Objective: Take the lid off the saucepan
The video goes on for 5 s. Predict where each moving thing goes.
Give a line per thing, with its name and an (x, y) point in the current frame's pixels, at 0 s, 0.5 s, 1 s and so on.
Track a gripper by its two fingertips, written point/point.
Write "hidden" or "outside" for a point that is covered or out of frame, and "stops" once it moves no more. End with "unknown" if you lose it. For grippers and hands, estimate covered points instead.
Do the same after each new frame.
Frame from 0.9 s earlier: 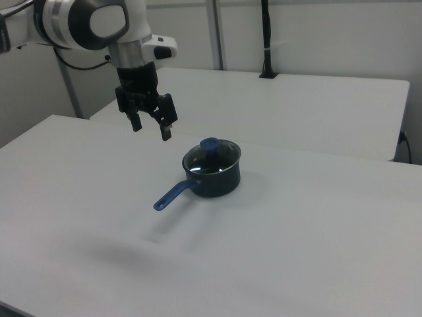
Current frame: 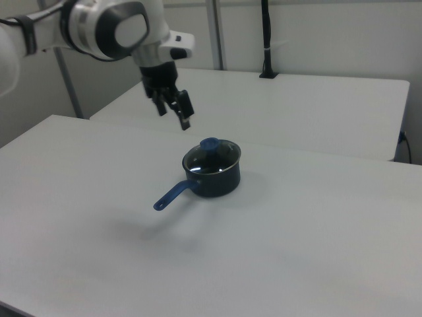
glass lid with blue knob: (212, 156) (212, 156) (212, 156) (212, 156) (212, 156) (212, 157) (211, 155) (209, 150) (206, 144) (168, 139) (132, 145)
gripper: (181, 128)/(160, 115) (207, 140)/(194, 122) (219, 158)/(214, 138) (208, 153)/(205, 133) (206, 153)/(203, 134) (212, 155)/(209, 136) (213, 153)/(210, 139) (214, 152)/(212, 140) (212, 143)/(210, 129) (173, 126)/(171, 112) (121, 146)/(120, 134)

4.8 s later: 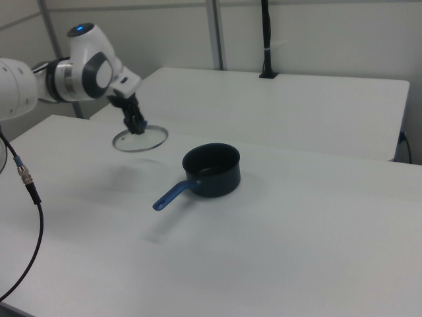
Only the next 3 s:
glass lid with blue knob: (140, 137) (124, 152) (109, 167) (94, 182) stops
gripper: (143, 132)/(142, 119) (110, 161)/(108, 149) (94, 172)/(91, 159) (89, 184)/(87, 170) (89, 182)/(86, 166) (87, 171)/(81, 155) (104, 158)/(87, 150)

